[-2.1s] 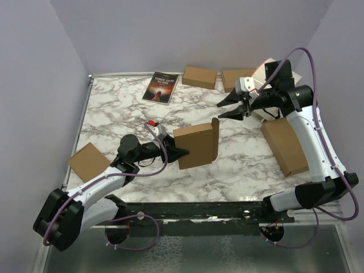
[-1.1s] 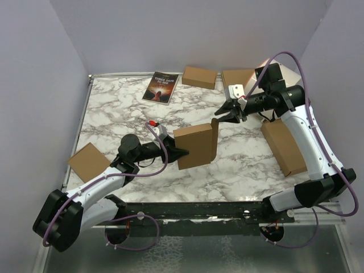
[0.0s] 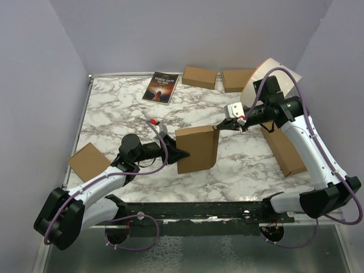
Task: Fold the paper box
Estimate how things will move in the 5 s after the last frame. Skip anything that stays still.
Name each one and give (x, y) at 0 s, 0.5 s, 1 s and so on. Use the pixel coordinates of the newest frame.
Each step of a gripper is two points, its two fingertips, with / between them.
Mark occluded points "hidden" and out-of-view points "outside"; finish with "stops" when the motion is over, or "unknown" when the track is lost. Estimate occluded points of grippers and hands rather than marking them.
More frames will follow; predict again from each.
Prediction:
brown cardboard box: (196, 149) (195, 146) (195, 142) (194, 137) (192, 132) (183, 120) stops
robot's left gripper: (188, 148)/(189, 152) (187, 145)/(189, 150) (187, 143)/(188, 147) (188, 137)/(189, 140) (188, 132)/(190, 135) (176, 120)/(178, 122) (175, 118)/(176, 120) (177, 119)/(177, 121) stops
robot's right gripper: (217, 129)/(217, 127) (219, 128)/(218, 118) (227, 125)/(228, 124) (213, 129)/(213, 128) (208, 123)/(209, 122) (223, 122)/(230, 112) (226, 143)/(228, 120) (223, 142)/(223, 122) (217, 142)/(216, 127) (216, 141)/(215, 128) (215, 135)/(215, 128)

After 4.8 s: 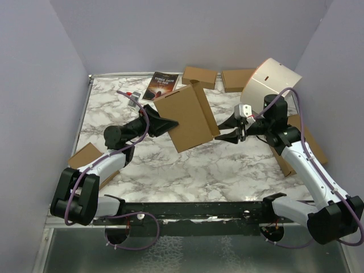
brown cardboard box: (185, 118) (185, 118) (185, 118) (185, 118) (184, 118) (186, 125) (191, 137) (193, 143) (191, 148) (185, 152) (186, 152)
robot's left gripper: (178, 119)/(178, 121) (178, 119)/(178, 121) (178, 119)/(178, 121) (177, 118)/(178, 120) (177, 120)/(178, 122) (178, 125)/(179, 128) (185, 137)/(186, 141) (186, 141)/(187, 145) (185, 145)/(187, 147) (181, 149)/(183, 151) (181, 149)/(183, 151)
robot's right gripper: (215, 136)/(215, 128) (215, 137)/(215, 129) (214, 137)/(214, 129) (213, 138)/(213, 129) (217, 140)/(218, 120) (225, 134)/(226, 109) (225, 129)/(224, 106) (221, 122)/(221, 115) (222, 140)/(223, 131) (218, 140)/(220, 131) (217, 141)/(218, 129)

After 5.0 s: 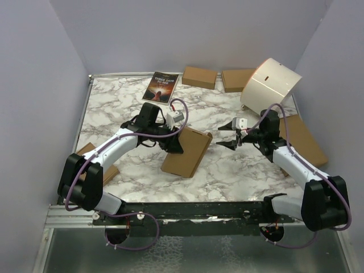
robot's right gripper: (217, 141)/(218, 128) (213, 138)/(213, 131) (210, 135)/(210, 133) (211, 135)/(211, 132) (211, 136)/(211, 135) (211, 136)/(211, 135) (211, 137)/(211, 136) (211, 140)/(211, 138) (211, 139)/(211, 138) (210, 140)/(210, 138) (211, 144)/(211, 137)

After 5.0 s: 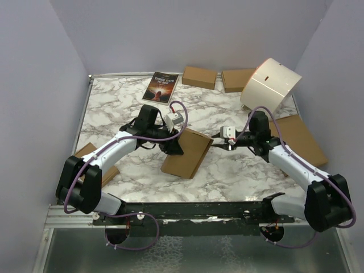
brown cardboard box: (187, 153) (187, 153) (187, 153) (187, 153) (187, 153) (187, 151) (187, 149) (186, 148) (184, 146) (177, 143) (171, 145)
robot's left gripper: (181, 150)/(183, 152) (181, 150)/(183, 152) (181, 150)/(183, 152) (181, 149)/(183, 152) (181, 149)/(183, 152) (182, 147)/(184, 150) (182, 146)/(184, 149) (181, 146)/(184, 148) (179, 142)/(182, 143) (174, 138)/(178, 139) (166, 142)/(171, 142)
robot's right gripper: (211, 144)/(211, 137) (218, 142)/(218, 141) (207, 152)/(208, 151) (207, 149)/(207, 148) (216, 146)/(216, 146) (206, 145)/(206, 144) (206, 145)/(207, 144) (199, 156)/(200, 155) (202, 150)/(202, 150) (214, 133)/(214, 132) (214, 133)/(215, 132)

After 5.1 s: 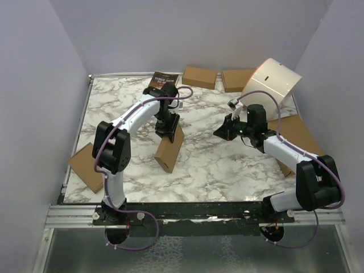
brown cardboard box: (169, 146) (171, 148) (173, 149) (171, 148) (151, 136) (151, 131) (155, 132) (157, 134) stops
robot's left gripper: (167, 141)/(172, 142) (169, 144)/(173, 145) (172, 144)/(177, 146) (172, 142)/(177, 144) (150, 129)/(155, 131) (144, 120)/(155, 125) (157, 127)/(171, 133) (169, 132)/(183, 137) (149, 99)/(167, 103) (133, 63)/(155, 71) (135, 63)/(156, 71)
robot's right gripper: (214, 133)/(215, 132) (215, 132)/(216, 132) (216, 132)/(217, 132) (217, 132)/(217, 131) (218, 131)/(219, 130) (220, 130)/(221, 130) (221, 129)/(222, 129) (223, 133)/(224, 131) (234, 109)/(248, 89) (254, 60)/(279, 37) (258, 57)/(284, 38)

